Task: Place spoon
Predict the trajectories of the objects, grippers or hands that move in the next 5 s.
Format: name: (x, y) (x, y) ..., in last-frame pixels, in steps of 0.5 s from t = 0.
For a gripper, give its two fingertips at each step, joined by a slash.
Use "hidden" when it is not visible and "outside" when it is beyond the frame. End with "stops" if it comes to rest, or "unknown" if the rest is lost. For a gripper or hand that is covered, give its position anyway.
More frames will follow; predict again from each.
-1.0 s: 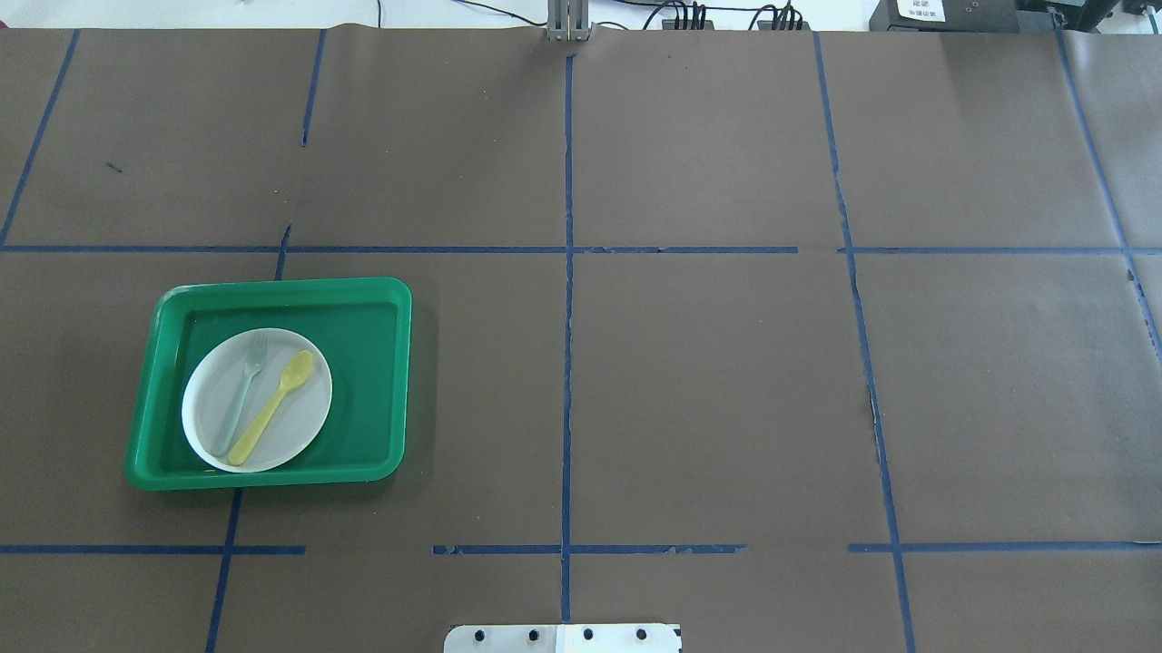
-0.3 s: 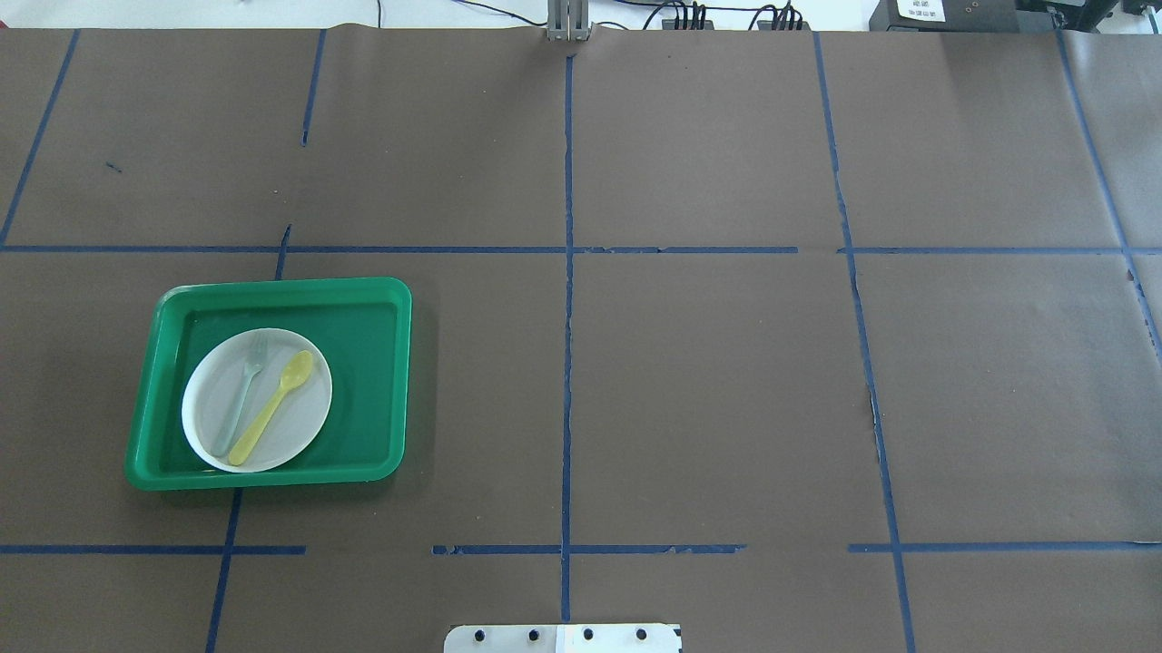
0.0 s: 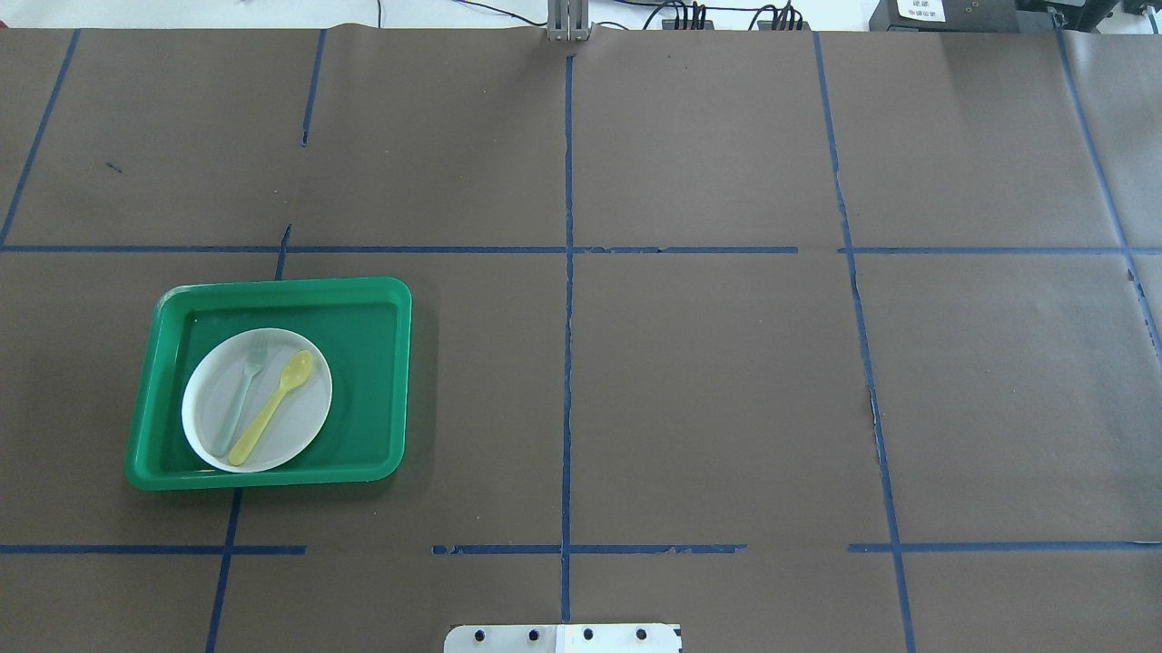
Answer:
black robot gripper: outside outside (189, 249)/(113, 249) (268, 328)/(202, 326) (299, 381)/(247, 373) (295, 381)/(254, 372) (295, 390)/(260, 377) (297, 403)/(267, 389) (291, 405)/(273, 395) (290, 398)/(276, 391) (291, 385)/(277, 380)

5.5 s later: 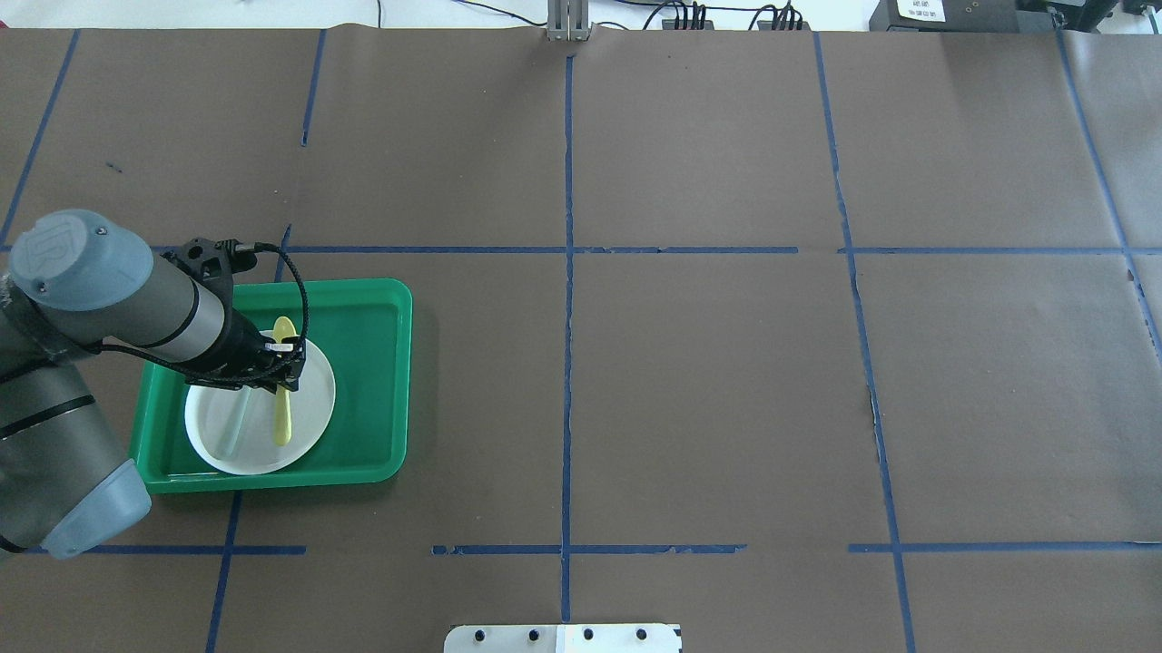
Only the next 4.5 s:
yellow plastic spoon: (283, 377) (335, 344) (354, 352) (363, 363) stops
black robot gripper: (292, 372)/(278, 370) (344, 339)/(328, 339) (361, 346)/(346, 346) (380, 359)/(345, 360) (305, 300)/(239, 303) outside outside outside outside outside

